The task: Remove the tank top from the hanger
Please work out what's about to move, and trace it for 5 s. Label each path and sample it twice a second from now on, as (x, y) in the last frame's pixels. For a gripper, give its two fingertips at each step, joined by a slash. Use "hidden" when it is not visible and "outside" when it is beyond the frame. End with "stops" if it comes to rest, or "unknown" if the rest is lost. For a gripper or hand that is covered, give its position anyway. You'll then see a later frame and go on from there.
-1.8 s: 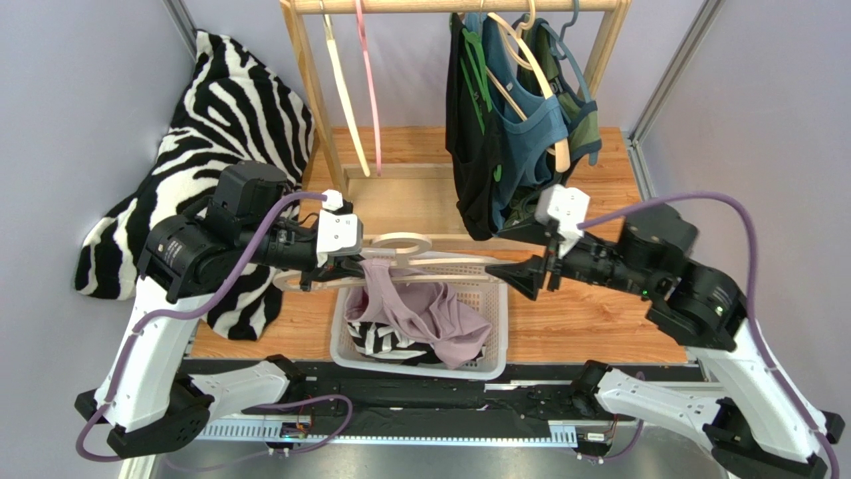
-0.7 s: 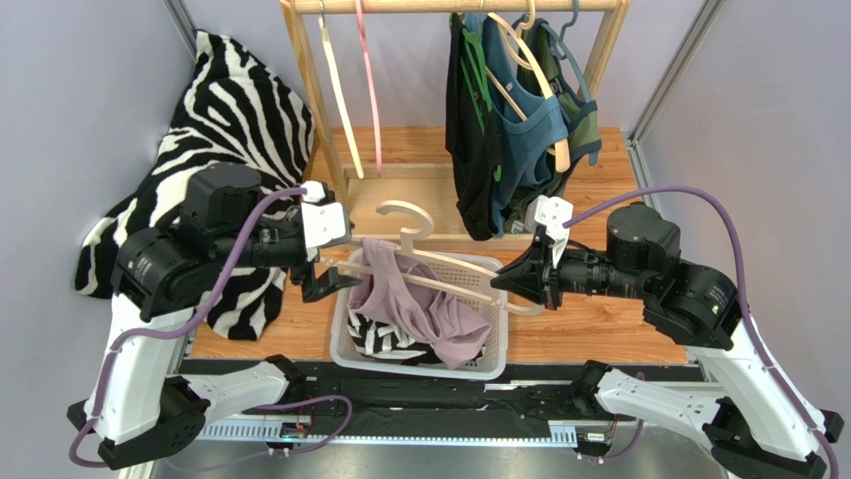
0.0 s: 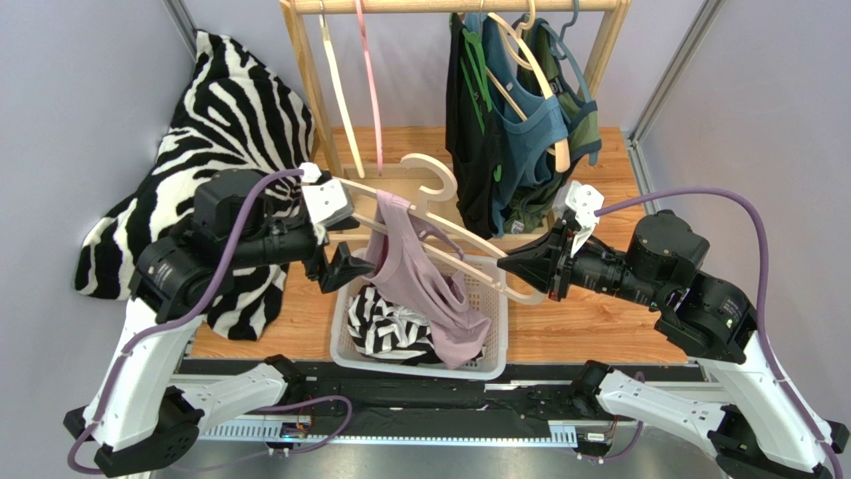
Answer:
mauve tank top: (425, 286) (425, 287) (423, 288) (416, 285) (412, 280) (414, 305) (412, 318) (414, 325) (415, 324) (413, 318) (412, 317)
beige plastic hanger: (429, 233) (426, 234) (428, 238) (459, 254) (523, 256) (548, 209) (471, 162) (461, 139) (451, 118) (430, 94) (416, 81)
robot's left gripper: (359, 226)/(374, 267) (381, 222)/(396, 263) (398, 242)/(398, 242) (364, 225)/(364, 225) (366, 203)/(366, 203) (393, 265)/(393, 265) (396, 277)/(399, 290) (382, 286)/(388, 317) (392, 274)/(395, 314) (356, 264)/(354, 316) (341, 257)/(345, 309)
robot's right gripper: (499, 259)/(499, 259) (493, 264)/(493, 263) (496, 266)/(496, 265) (526, 283)/(526, 283) (621, 317)/(621, 317) (608, 260)/(608, 260) (520, 203)/(520, 203) (510, 174)/(510, 174) (485, 155)/(485, 155) (464, 127)/(464, 127) (440, 112)/(441, 111)

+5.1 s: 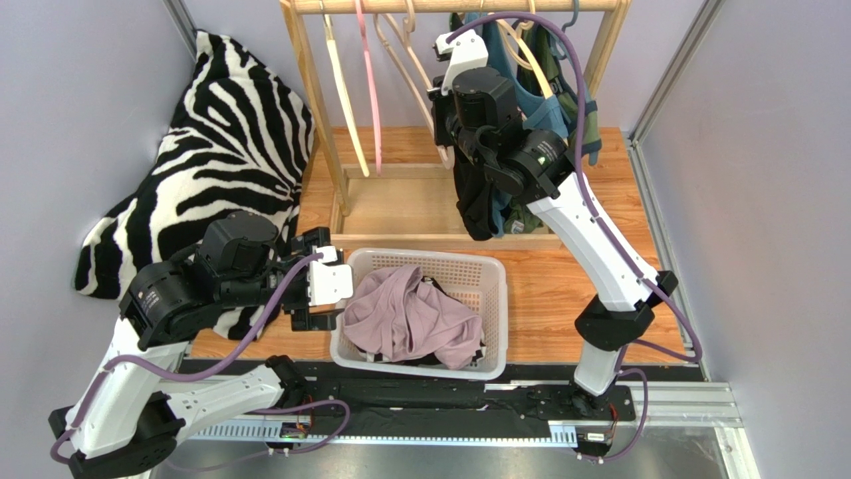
beige plastic hanger: (412, 77) (399, 77) stops
green hanger: (477, 87) (477, 87) (477, 87) (477, 87) (473, 86) (461, 85) (483, 82) (487, 82) (476, 83) (455, 86) (456, 88)
robot's left gripper: (341, 256)/(344, 309) (343, 259)/(346, 312) (340, 256)/(346, 308) (338, 257)/(346, 308) (336, 260)/(346, 307) (336, 272)/(345, 306) (330, 265)/(344, 308) (328, 260)/(344, 303) (325, 254)/(343, 296) stops
robot's right gripper: (440, 109)/(440, 109) (419, 111)/(419, 111) (433, 120)/(458, 113) (483, 124)/(507, 119) (483, 152)/(490, 150) (487, 140)/(489, 139) (516, 135)/(518, 135) (516, 114)/(519, 114) (509, 110)/(511, 109) (465, 140)/(499, 129) (453, 139)/(480, 130)

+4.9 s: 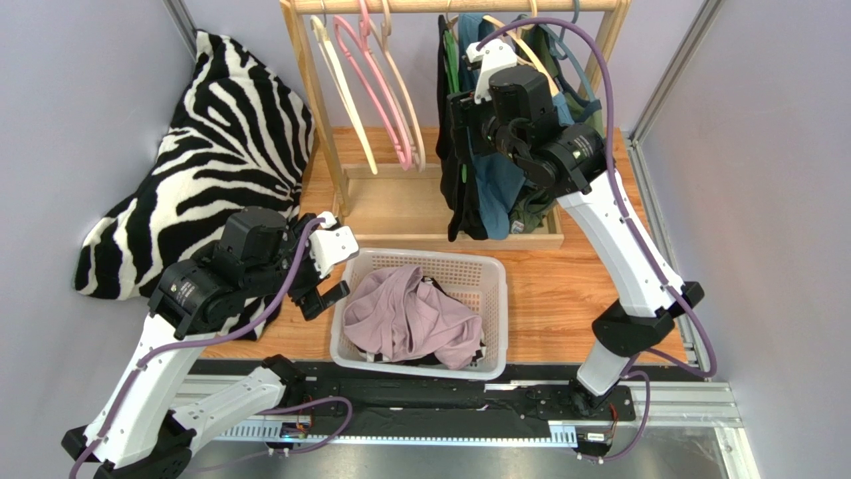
green hanger: (455, 88) (459, 88) (460, 88) (454, 88) (451, 88) (449, 85) (449, 85) (445, 85) (430, 89) (422, 90) (420, 89)
robot's right gripper: (457, 133)/(488, 123) (456, 154)/(473, 148) (466, 136)/(483, 130) (467, 126)/(490, 119) (478, 142)/(497, 137) (478, 152)/(484, 150) (477, 148)/(479, 148) (493, 120)/(495, 120) (449, 141)/(484, 126) (444, 118)/(463, 112) (434, 104)/(435, 104)

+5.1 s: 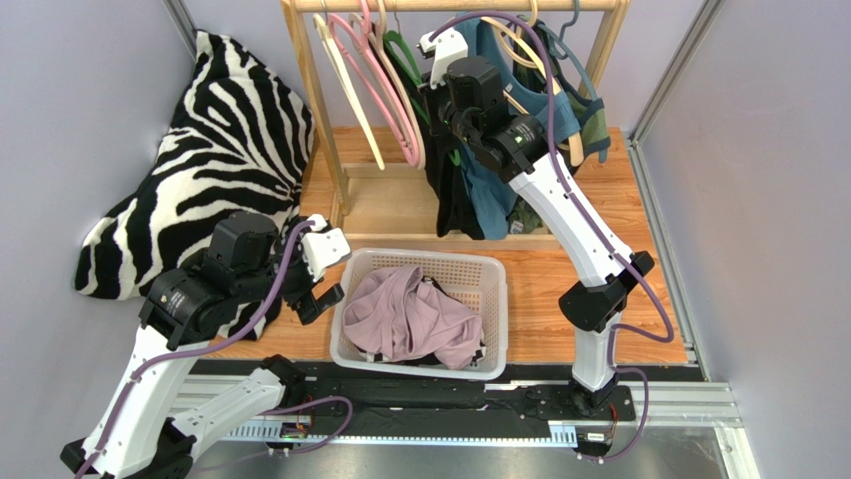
beige plastic hanger: (394, 82) (394, 82) (394, 82) (392, 82) (384, 82) (380, 82) (379, 82) (374, 82) hidden hidden (376, 83)
black tank top: (444, 138) (452, 123) (466, 127) (492, 151) (498, 171) (518, 175) (537, 198) (483, 200) (432, 185) (438, 210) (432, 291)
green hanger: (419, 88) (445, 72) (468, 77) (512, 102) (591, 102) (630, 94) (688, 74) (565, 61) (494, 48) (457, 100) (432, 238)
cream hanger: (347, 88) (344, 88) (347, 87) (348, 87) (345, 87) (342, 89) (337, 89) (331, 90) (316, 93) (309, 90) (313, 84)
pink hanger: (374, 82) (372, 82) (373, 82) (372, 82) (371, 83) (368, 84) (366, 84) (359, 84) hidden (357, 85) (359, 82)
robot's left gripper: (321, 256)/(341, 298) (319, 258)/(339, 300) (317, 257)/(338, 299) (318, 252)/(339, 294) (319, 253)/(340, 296) (321, 253)/(341, 296) (320, 254)/(340, 296) (315, 252)/(336, 295) (307, 247)/(331, 290) (291, 239)/(319, 284) (241, 239)/(280, 295)
robot's right gripper: (431, 104)/(432, 103) (462, 91)/(463, 91) (482, 103)/(483, 102) (546, 149)/(547, 148) (641, 184)/(641, 182) (656, 179)/(657, 177) (706, 173)/(707, 171) (600, 126)/(601, 124) (532, 80)/(533, 79) (531, 170)/(531, 169) (503, 256)/(503, 255)

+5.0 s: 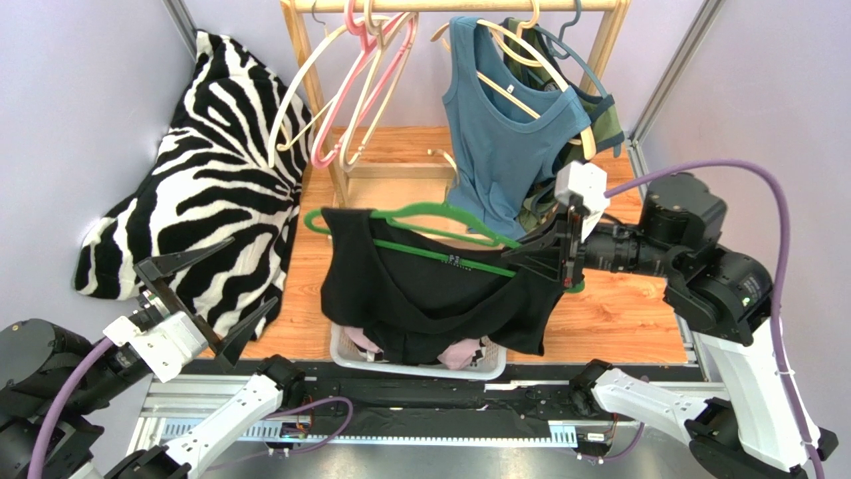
black tank top: (432, 290) (436, 308) (433, 309) (427, 308) (419, 306) (417, 305) (415, 301) (417, 295) (422, 284) (406, 292) (405, 304)
green hanger: (432, 237) (432, 266) (422, 264) (411, 261) (395, 259) (383, 257) (382, 252) (379, 249) (375, 249) (368, 251) (399, 244)
robot's left gripper: (238, 239)/(278, 295) (334, 220)/(346, 278) (366, 239)/(363, 286) (368, 265)/(367, 269) (359, 267)/(359, 267) (351, 264)/(351, 264) (350, 258)/(350, 258) (345, 255)/(345, 255) (330, 260)/(330, 260) (322, 261)/(322, 261) (366, 247)/(366, 247)
robot's right gripper: (503, 254)/(504, 252) (496, 273)/(497, 272) (485, 262)/(485, 260) (463, 264)/(463, 263) (455, 267)/(465, 221) (509, 254)/(540, 211) (484, 291)/(506, 262) (476, 266)/(476, 266) (540, 209)/(540, 209) (509, 239)/(529, 223) (519, 261)/(550, 208)

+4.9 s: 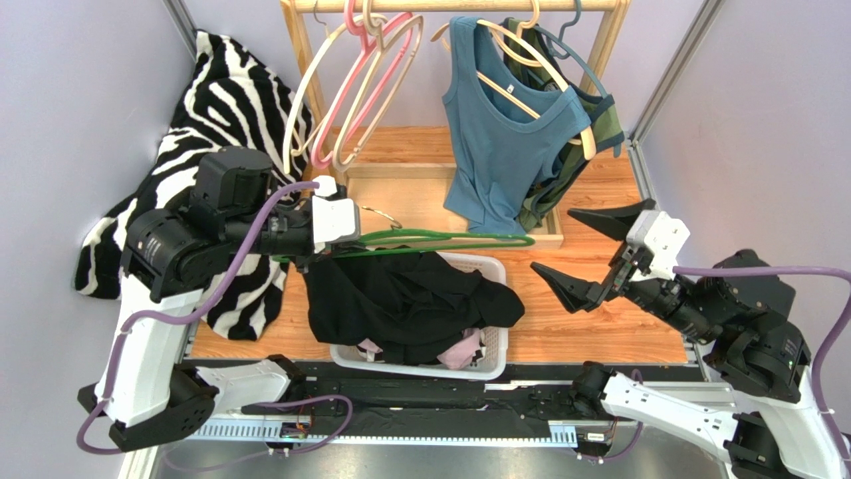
black tank top: (404, 303) (410, 307) (411, 307) (412, 302) (414, 295) stops
green hanger: (396, 242) (423, 261) (423, 258) (440, 251) (462, 246) (466, 250) (468, 252) (500, 259) stops
robot's left gripper: (364, 246)/(364, 246) (383, 259)/(383, 259) (388, 255)/(388, 255) (383, 237)/(382, 261) (349, 221)/(358, 275) (366, 245)/(371, 287) (382, 255)/(382, 255) (337, 233)/(338, 236) (380, 248)/(391, 289) (401, 256)/(411, 278) (400, 257)/(400, 257)
robot's right gripper: (528, 261)/(563, 211) (472, 275)/(484, 224) (485, 275)/(489, 253) (490, 267)/(490, 267) (537, 269)/(537, 269) (534, 270)/(534, 270) (534, 272)/(534, 272) (562, 285)/(562, 285) stops

